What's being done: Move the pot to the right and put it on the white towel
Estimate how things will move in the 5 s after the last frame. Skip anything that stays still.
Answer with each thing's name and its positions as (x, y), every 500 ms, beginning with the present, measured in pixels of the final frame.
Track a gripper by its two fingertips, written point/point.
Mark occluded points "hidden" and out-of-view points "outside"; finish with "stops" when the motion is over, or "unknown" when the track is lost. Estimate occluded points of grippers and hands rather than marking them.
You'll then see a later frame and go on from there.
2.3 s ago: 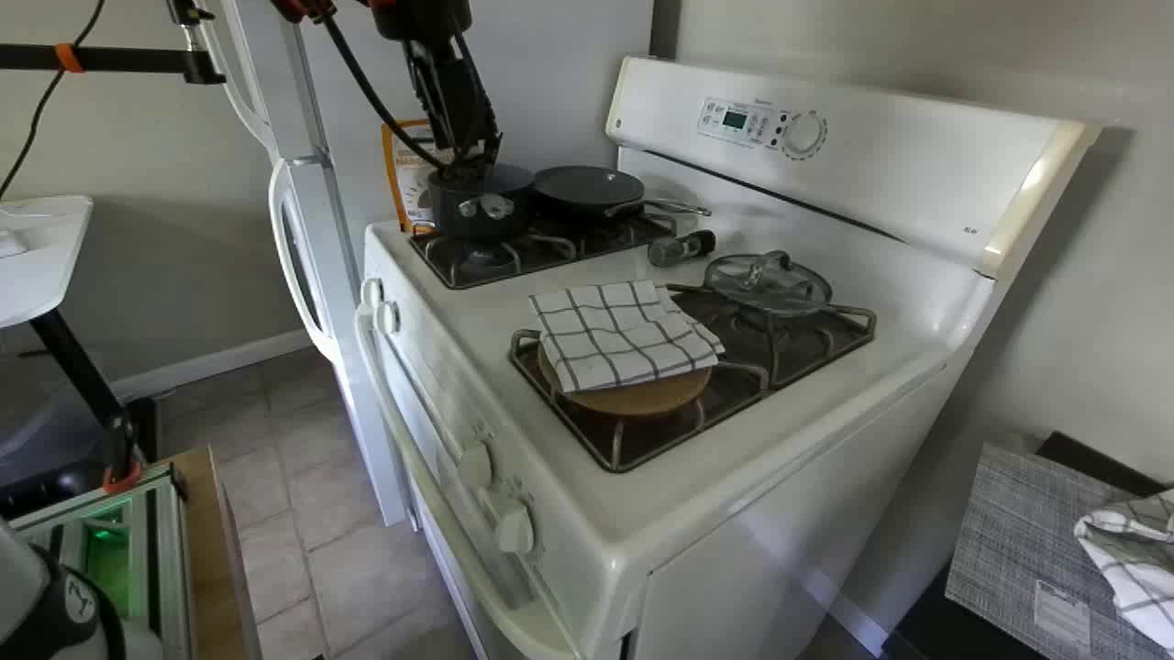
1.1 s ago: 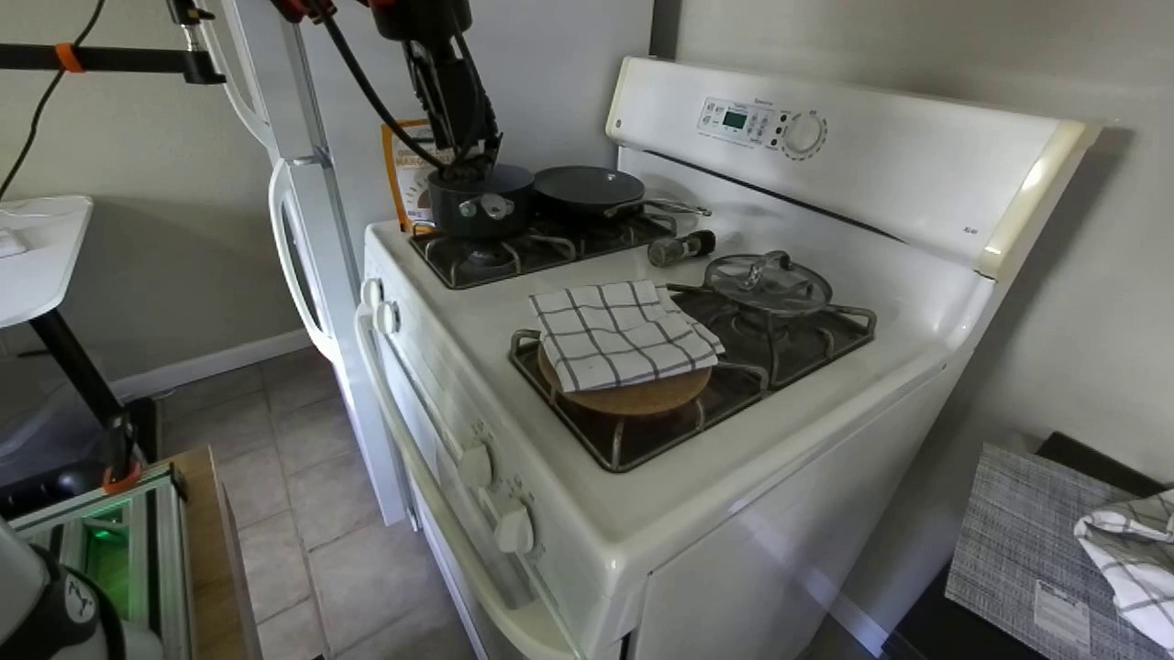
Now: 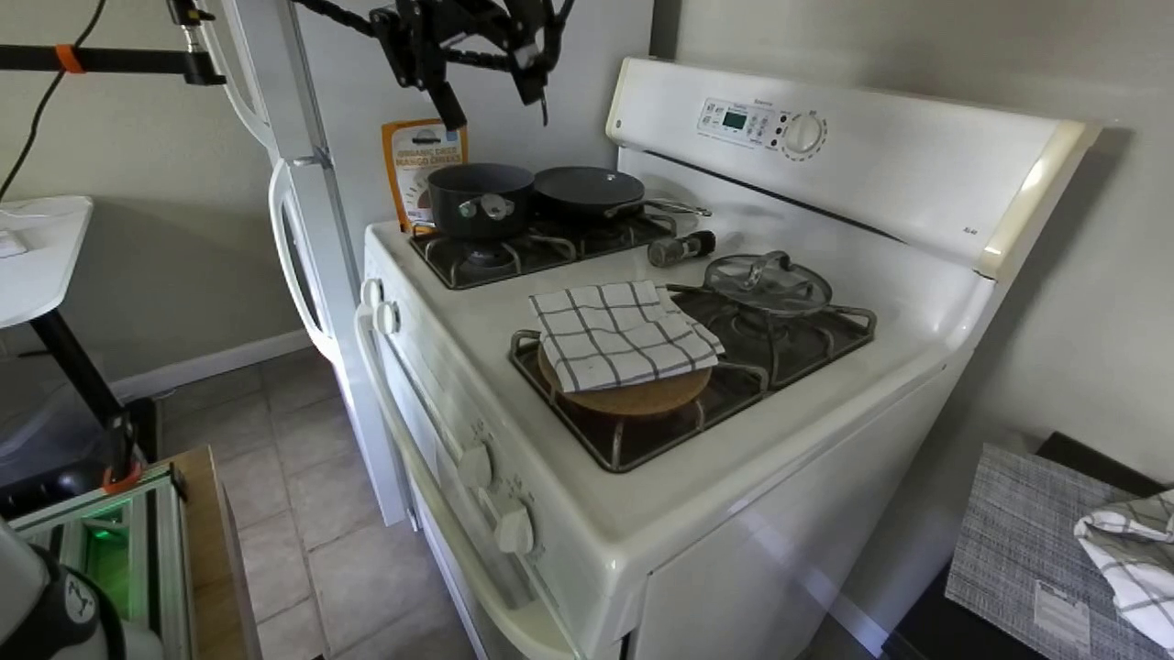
gripper: (534, 99)/(462, 126) (508, 40)/(428, 82) (521, 36)/(442, 79) (526, 33)/(459, 75) (531, 46)/(469, 86) (531, 45)/(469, 84) (512, 72)/(444, 101) (496, 136)/(421, 153) (521, 191)/(453, 208) (526, 209)/(460, 223) (515, 213)/(452, 223)

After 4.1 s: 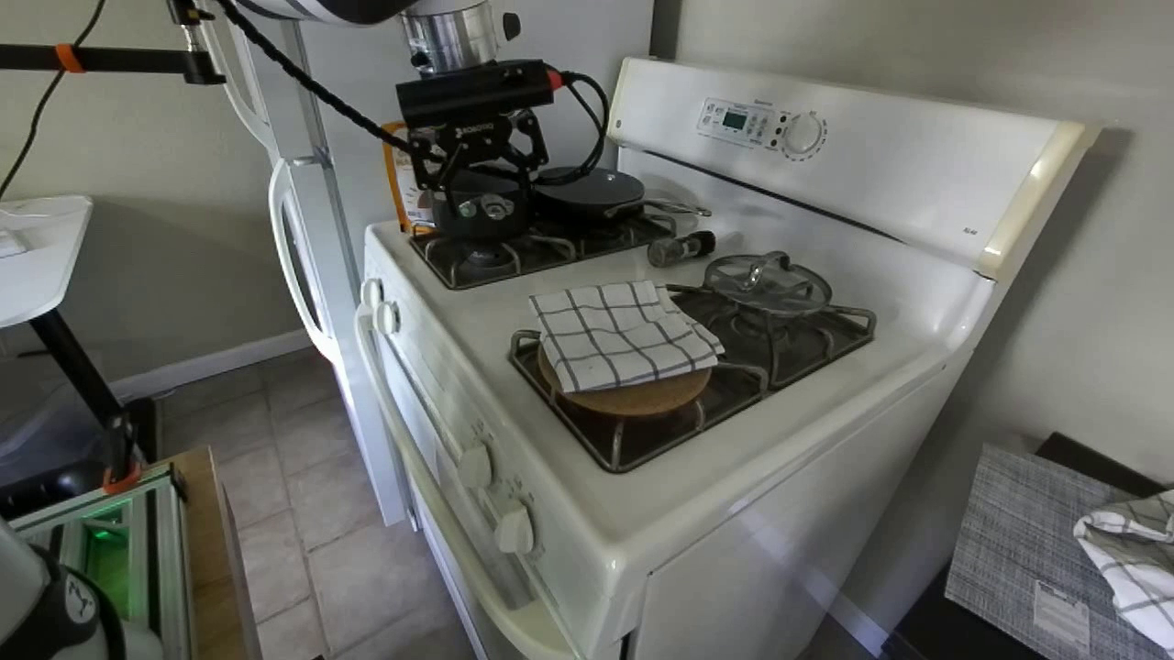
black saucepan with metal handle: (481, 200) (481, 200) (481, 200) (481, 200) (479, 200) (470, 198) (466, 200) (476, 196) (488, 192) (496, 182) (519, 177)
gripper: (526, 198)/(459, 214) (521, 209)/(455, 222) (518, 219)/(455, 228) (511, 231)/(474, 236) (488, 226)/(485, 226) (482, 219)/(479, 219) (486, 218)/(483, 219) (488, 217)/(485, 217) (500, 201)/(497, 202) (501, 184)/(499, 184) (517, 176)/(514, 176)

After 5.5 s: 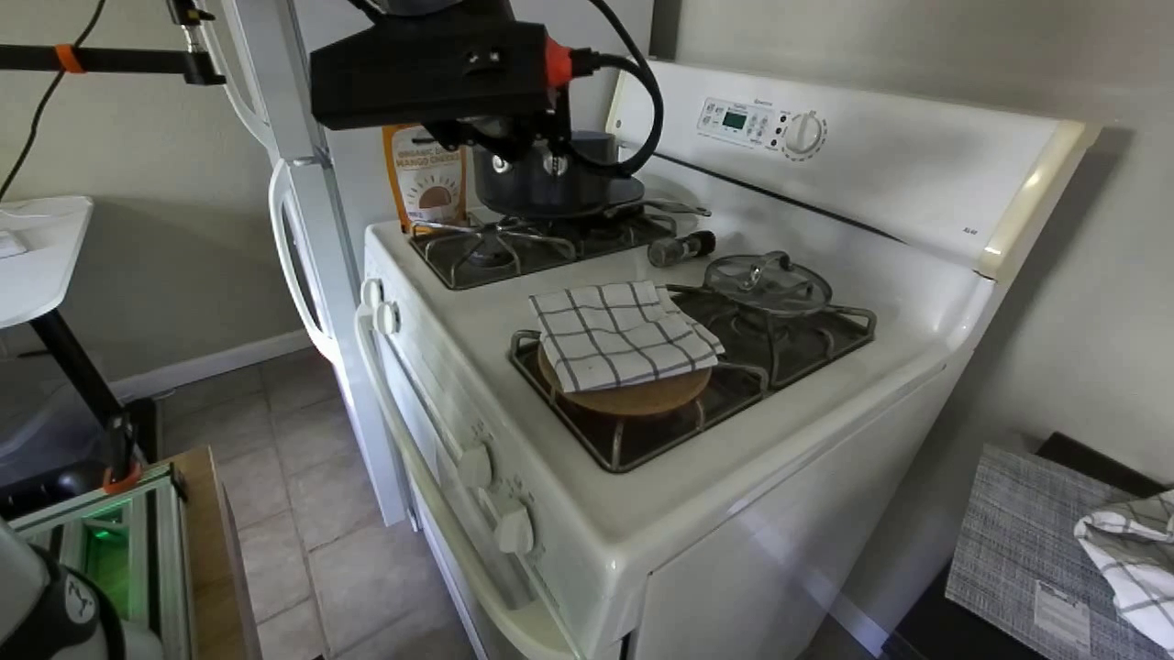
black saucepan with metal handle: (543, 174) (569, 196) (600, 224) (608, 238) (617, 253) (621, 267) (620, 280) (611, 291) (603, 301) stops
gripper: (521, 165)/(518, 165) (532, 195)/(529, 195) (552, 216)/(549, 216) (560, 229)/(557, 228) (562, 239)/(559, 239) (564, 256)/(561, 256) (559, 275)/(556, 275) (517, 323)/(514, 323) (527, 374)/(523, 374) (531, 382)/(528, 381) (571, 366)/(519, 364)

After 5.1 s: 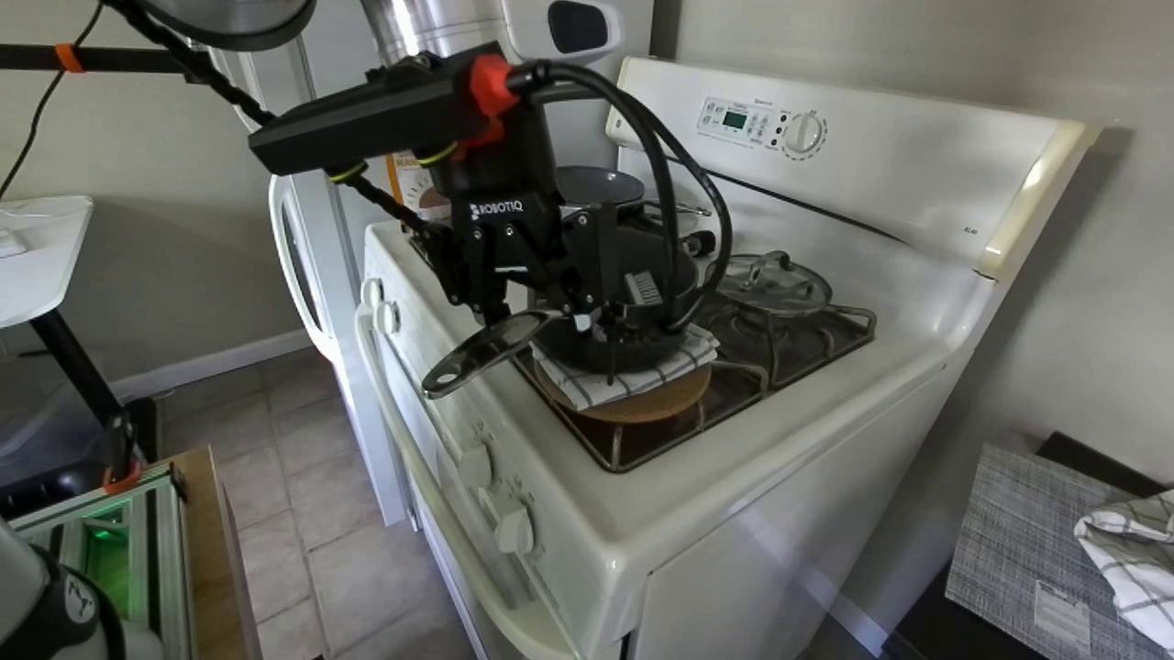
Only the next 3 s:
gripper: (583, 361)/(515, 357) (608, 329)/(509, 325) (590, 309)/(496, 297) (588, 325)/(500, 308) (614, 322)/(533, 306) (622, 323)/(543, 305) (610, 322)/(528, 303)

